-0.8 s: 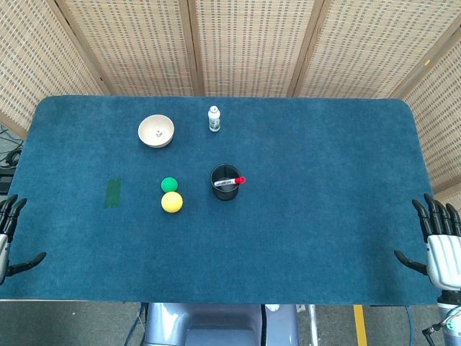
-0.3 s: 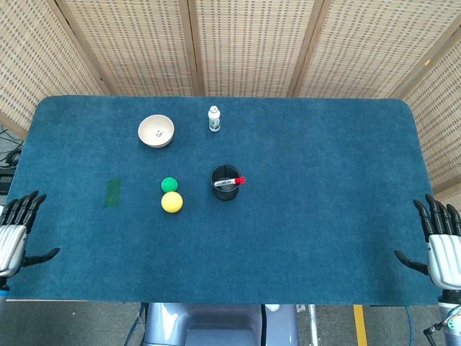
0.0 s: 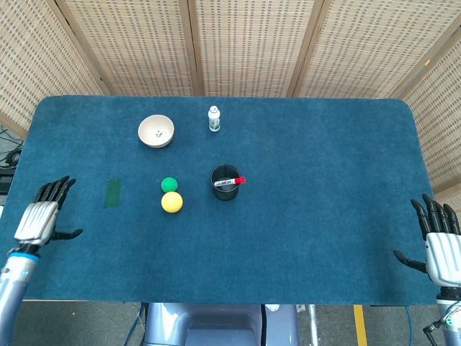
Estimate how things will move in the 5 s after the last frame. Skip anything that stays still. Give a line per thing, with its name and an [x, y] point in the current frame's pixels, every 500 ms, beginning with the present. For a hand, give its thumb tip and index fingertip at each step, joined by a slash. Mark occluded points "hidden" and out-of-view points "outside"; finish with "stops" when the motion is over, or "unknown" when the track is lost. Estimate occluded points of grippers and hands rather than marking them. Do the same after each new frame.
left robot hand: [82, 231]/[75, 180] [100, 218]/[99, 187] [102, 209]/[102, 187] [103, 209]/[103, 187] [105, 208]/[104, 188] [107, 205]/[107, 187] [109, 200]/[109, 179] [107, 206]/[108, 187] [107, 210]/[109, 196] [107, 209]/[108, 198] [107, 208]/[108, 201]

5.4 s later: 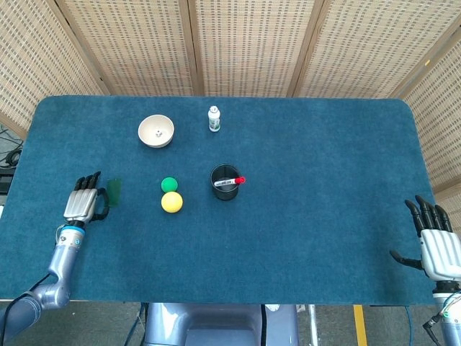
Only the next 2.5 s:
green tape strip: [112, 193] [113, 193] [113, 192] [113, 190] [113, 176] [114, 162]
left robot hand: [107, 206]/[107, 204] [107, 205]/[107, 204] [107, 204]/[107, 203] [108, 198]/[108, 197] [108, 172]/[108, 171] [104, 156]/[104, 149]

